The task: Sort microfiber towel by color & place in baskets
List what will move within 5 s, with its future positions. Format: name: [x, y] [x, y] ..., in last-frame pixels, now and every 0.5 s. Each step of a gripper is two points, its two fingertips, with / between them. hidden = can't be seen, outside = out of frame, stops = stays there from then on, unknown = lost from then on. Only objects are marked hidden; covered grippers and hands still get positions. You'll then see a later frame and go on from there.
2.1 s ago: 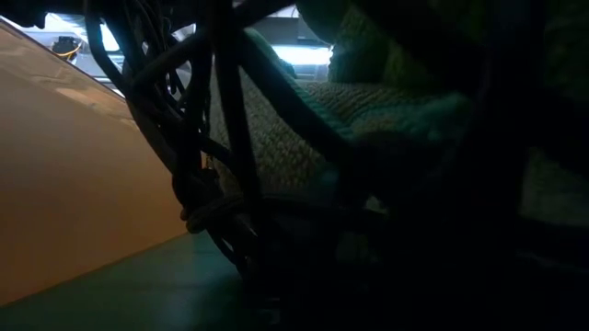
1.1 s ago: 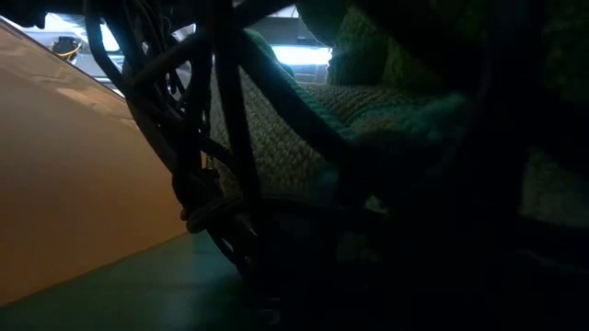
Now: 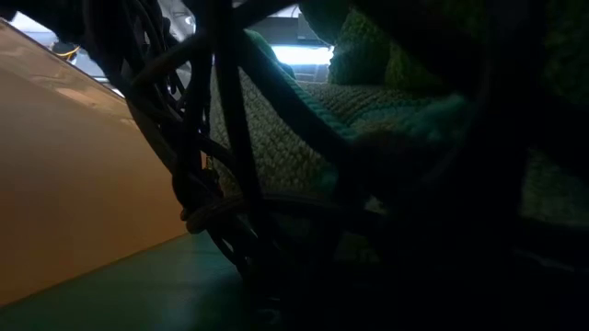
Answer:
orange towel: hidden hidden hidden hidden hidden [165, 84] [221, 40] [290, 60] [311, 87] hidden hidden
right gripper: [97, 74]/[133, 69] [95, 121]/[133, 118] [108, 149]/[132, 149] [115, 154]/[124, 154] [121, 124]/[130, 124] [138, 69]/[147, 69] outside outside [304, 90]/[317, 85] [308, 116]/[323, 111] [308, 118]/[325, 112]

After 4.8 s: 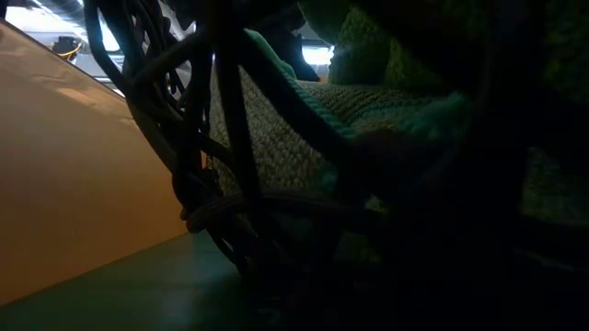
dark wicker basket: [368, 156] [359, 156] [353, 156] stops
gray towel with teal trim: [364, 156] [351, 157] [342, 158] stops
green towel: [460, 55] [466, 60] stops
right gripper: [308, 118]/[324, 112] [306, 116]/[327, 111] [291, 102]/[317, 97] [258, 69]/[276, 64] outside outside outside outside outside outside outside

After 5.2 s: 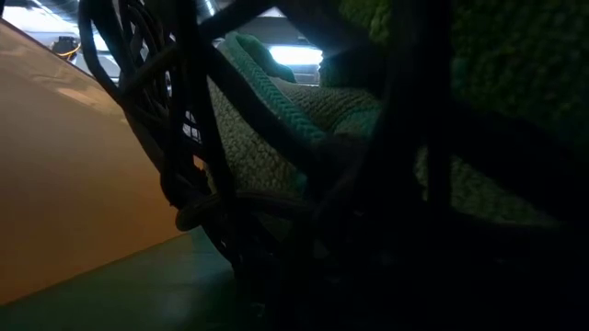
teal towel: hidden hidden [39, 23] [37, 37] [54, 66] [74, 99] [95, 110] [115, 115] stops
left gripper: outside outside outside outside outside [55, 74]/[74, 74] [49, 69]/[80, 74] [41, 64]/[87, 74] outside outside outside

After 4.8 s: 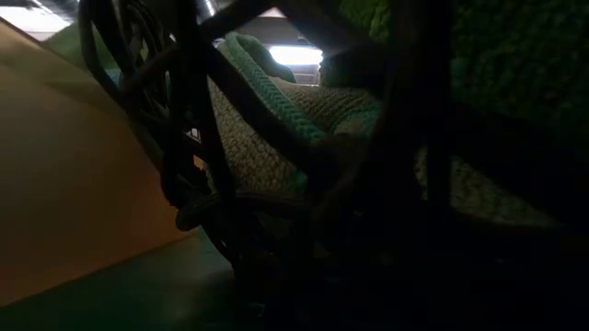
dark wicker basket: [353, 156] [353, 156] [353, 156] [353, 156] [353, 156] [353, 156] [353, 156] [353, 156] [353, 156] [409, 111] [400, 125]
green towel: [112, 57] [167, 33] [207, 9] hidden [273, 41] [276, 49] [276, 52] [276, 52] [276, 52] hidden hidden

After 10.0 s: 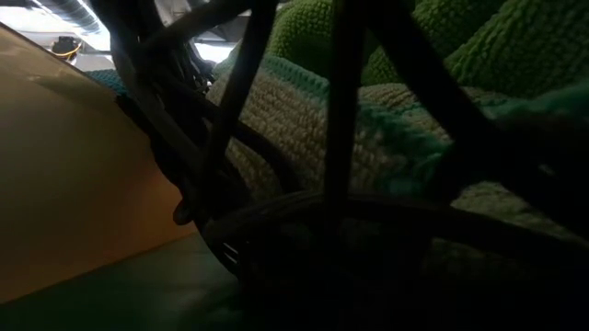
blue towel: hidden hidden hidden [53, 32] [21, 36] [22, 38] [26, 35] [30, 30] [35, 33] [42, 46] [48, 57]

